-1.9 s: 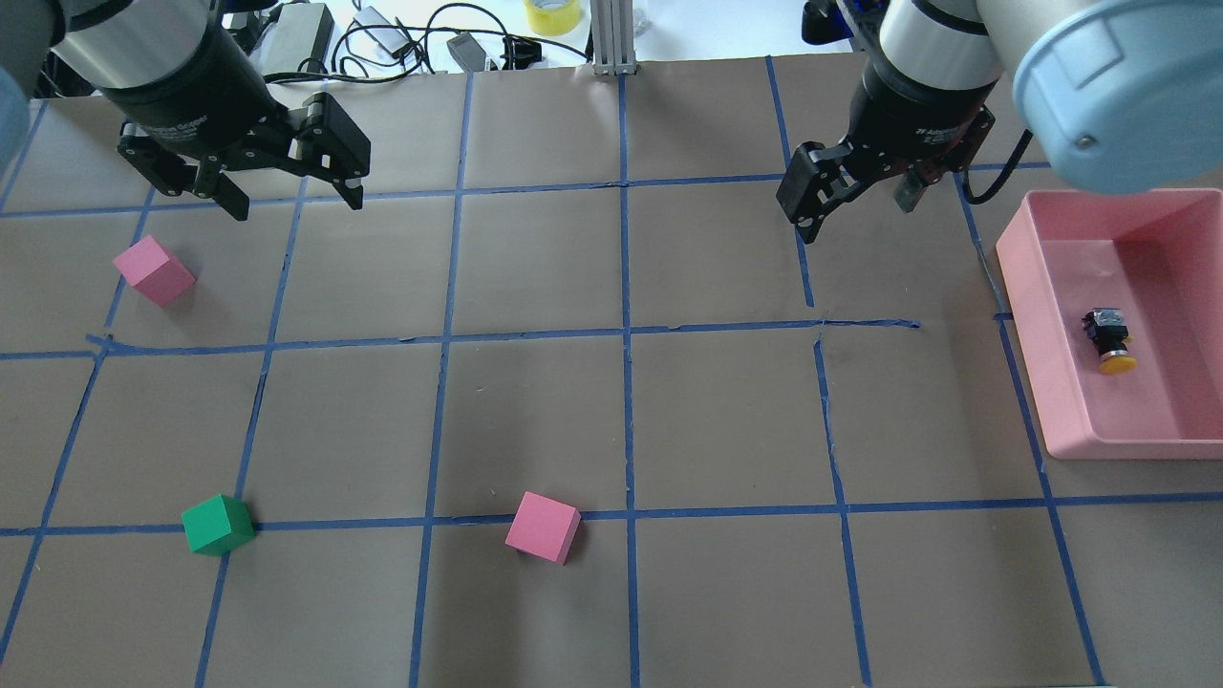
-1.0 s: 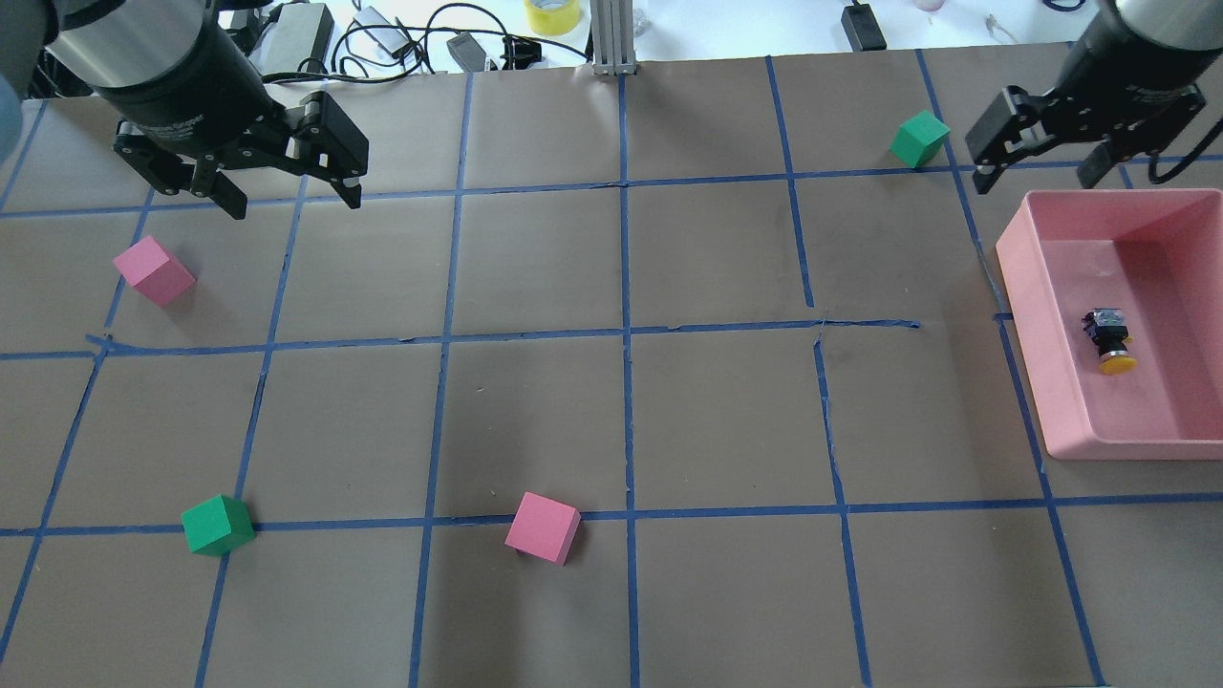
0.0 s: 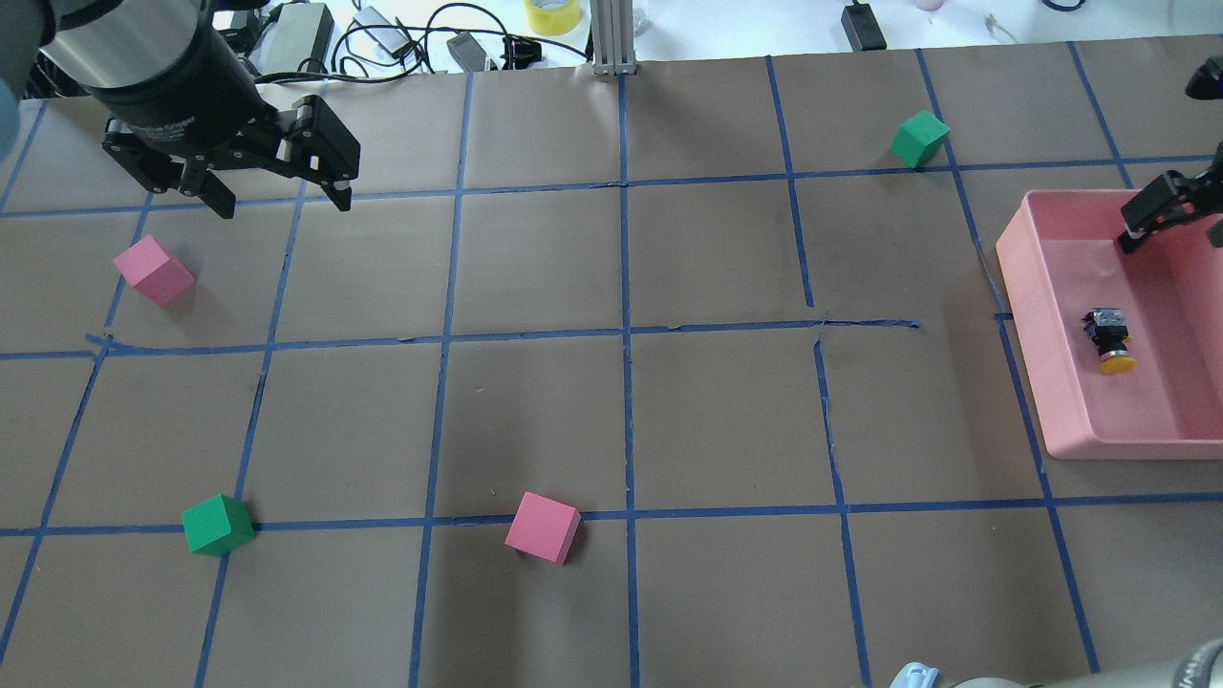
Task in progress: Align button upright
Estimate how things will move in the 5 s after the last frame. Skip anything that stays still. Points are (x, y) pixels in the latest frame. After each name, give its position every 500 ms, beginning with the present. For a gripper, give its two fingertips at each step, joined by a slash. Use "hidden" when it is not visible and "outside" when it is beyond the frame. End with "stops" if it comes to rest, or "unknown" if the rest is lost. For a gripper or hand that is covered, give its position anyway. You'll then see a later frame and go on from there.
robot's right gripper: (1130, 245)/(1213, 240) (1117, 283)/(1198, 279) (1118, 293)/(1197, 291) (1118, 295)/(1196, 293) (1096, 299)/(1170, 297) (1089, 300)/(1161, 298) (1088, 301)/(1159, 299) (1085, 307)/(1156, 305) (1077, 316)/(1147, 315) (1089, 321)/(1137, 320) (1102, 316)/(1133, 315)

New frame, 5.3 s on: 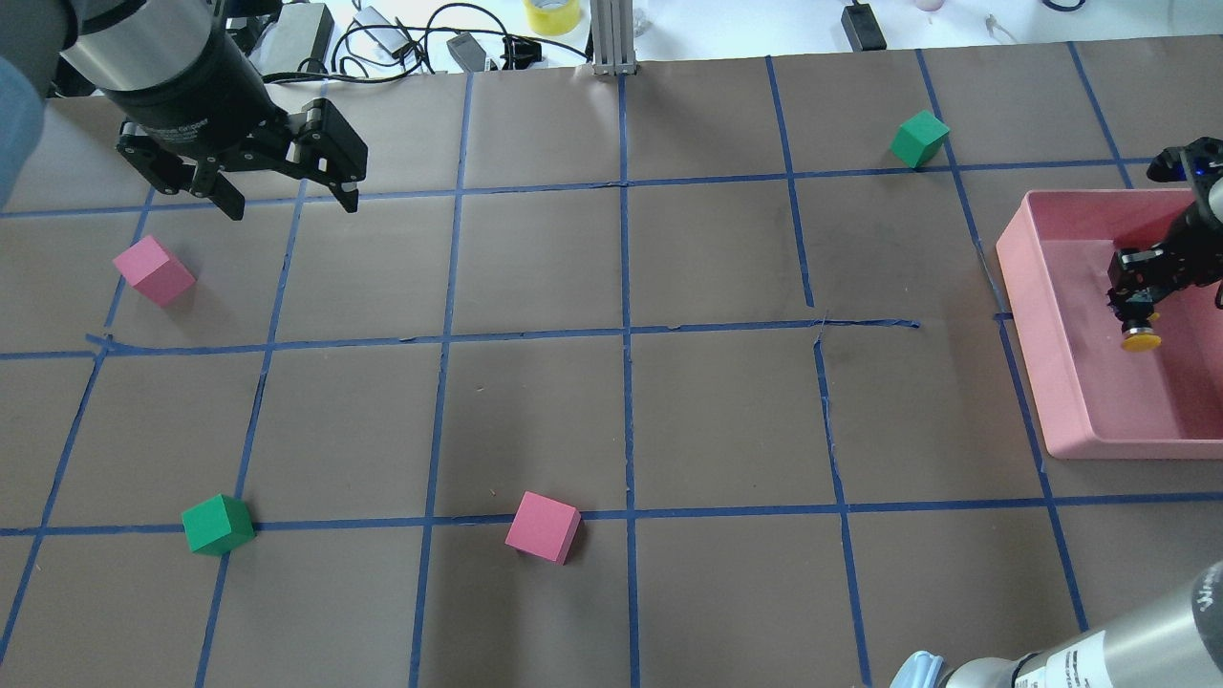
black push button with yellow cap: (1135, 317) (1155, 262) (1007, 223) (834, 248) (705, 286) (619, 317) (602, 326) stops
robot's right gripper: (1118, 299)/(1150, 298) (1141, 238)/(1175, 235) (986, 198)/(1020, 191) (808, 226)/(842, 222) (677, 258)/(708, 256) (605, 298)/(634, 296) (589, 307)/(618, 304) (589, 308)/(617, 305) (584, 307)/(622, 303) (577, 266)/(649, 257) (741, 186)/(833, 183)

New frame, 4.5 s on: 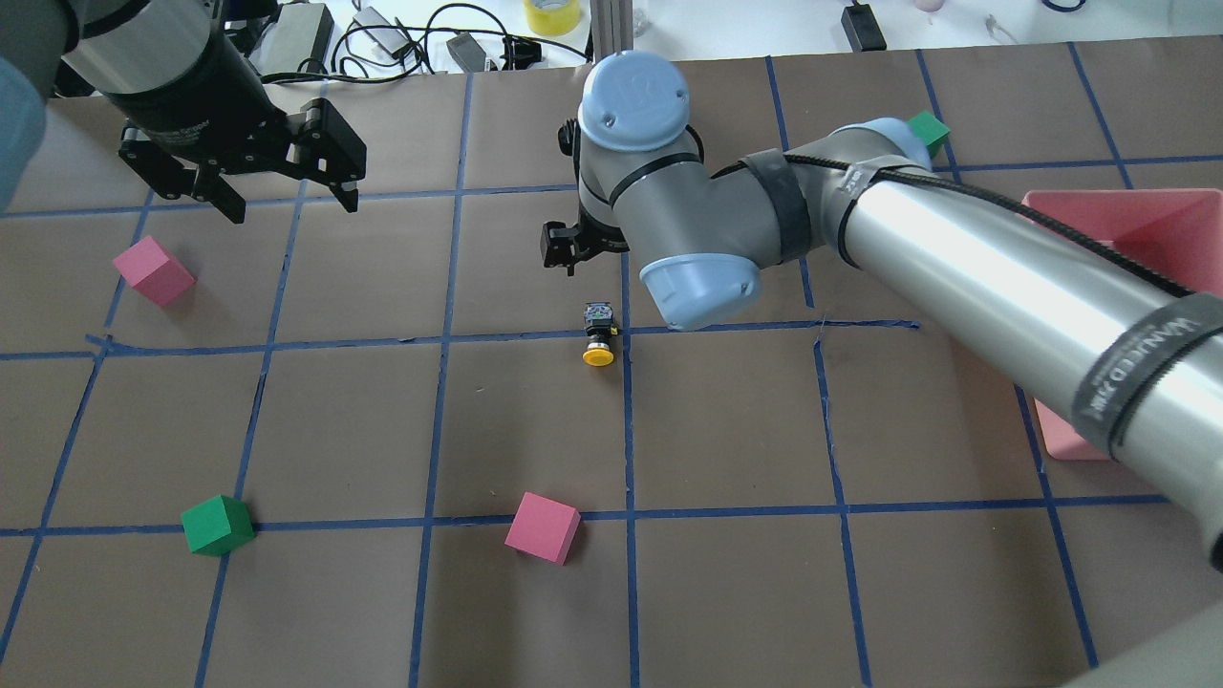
robot's left gripper: (247, 213)/(351, 202) (248, 192)/(351, 181) (273, 184)/(372, 170) (391, 228)/(475, 216) (482, 255)/(556, 239) (537, 306)/(604, 292) (553, 335)/(615, 324) (554, 352)/(607, 344) (561, 348)/(607, 343) (564, 341)/(605, 343) (569, 340)/(598, 342)
robot's right gripper: (580, 263)/(652, 254) (747, 183)/(841, 181) (818, 140)/(928, 140) (816, 138)/(925, 139) (817, 140)/(927, 142) stops

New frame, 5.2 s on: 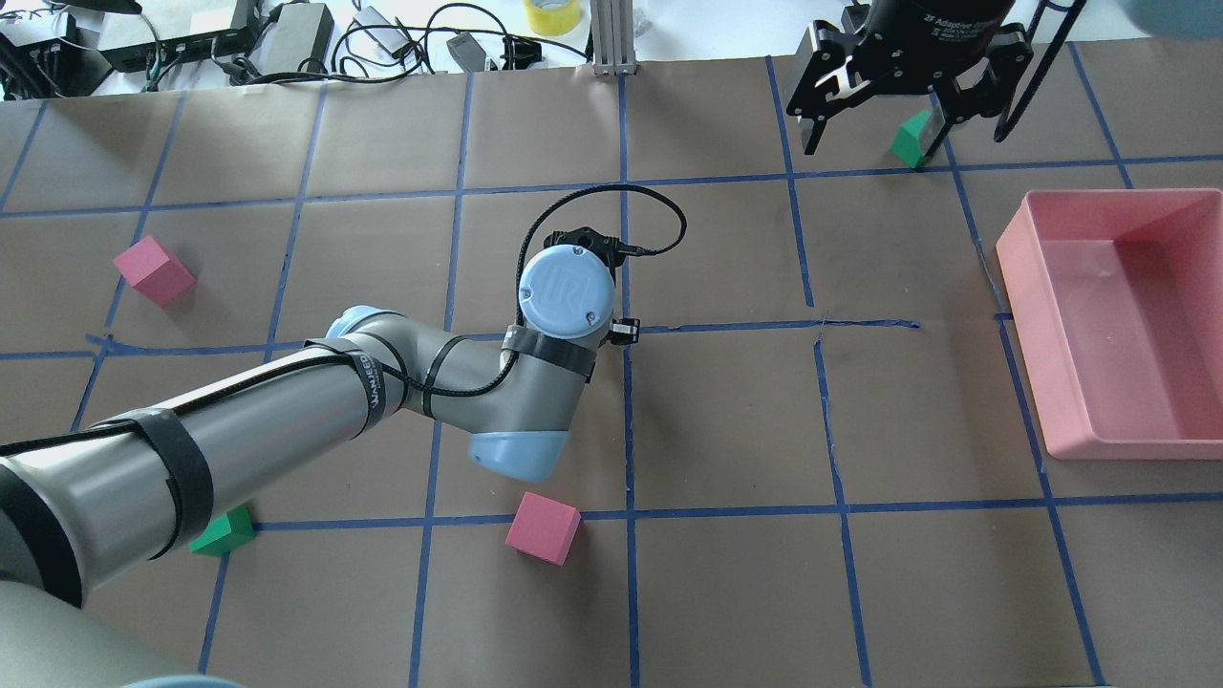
black push button with yellow cap: hidden (577, 279) (598, 266) (620, 262) (637, 285) (627, 297) (617, 300) stops
robot's left gripper: (568, 331)/(596, 334) (554, 294)/(584, 293) (575, 294)/(600, 277) (625, 270)/(632, 241) (653, 290)/(657, 263) (624, 310)/(629, 283) (621, 311)/(625, 285) (609, 314)/(618, 256) (585, 241)/(605, 174) (515, 218)/(556, 142) (415, 238)/(496, 186)

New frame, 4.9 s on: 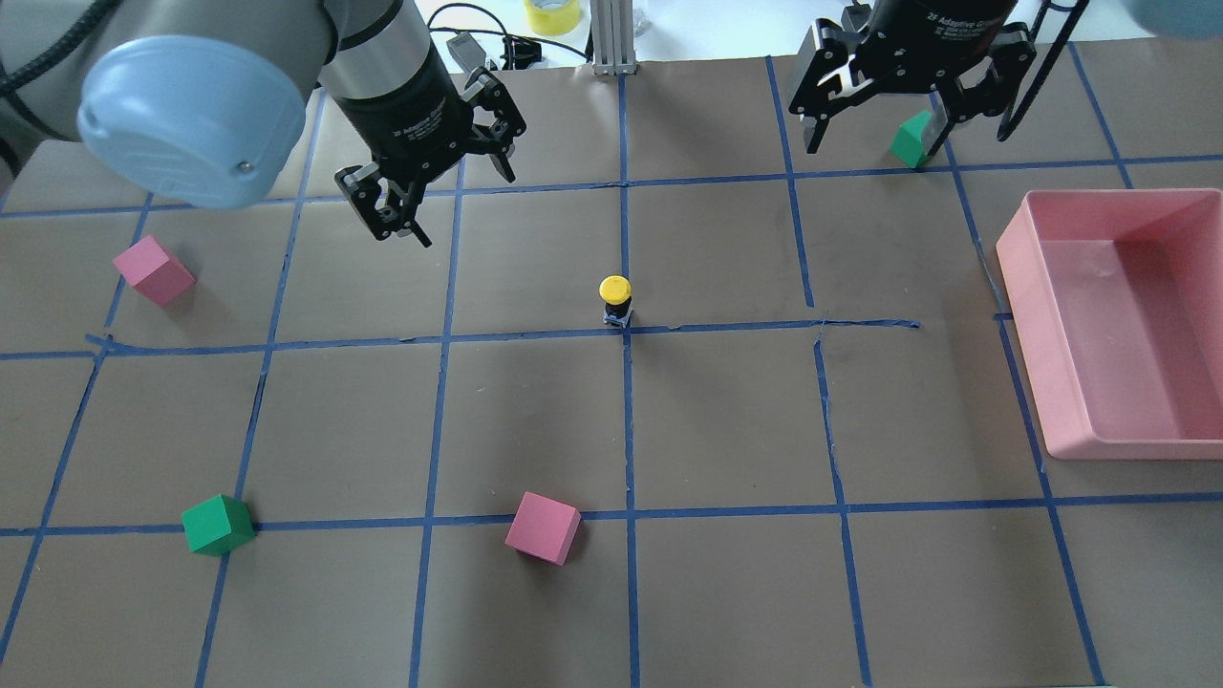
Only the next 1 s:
robot's left gripper: (425, 237)/(502, 180) (342, 195)/(436, 173) (328, 187)/(422, 182)

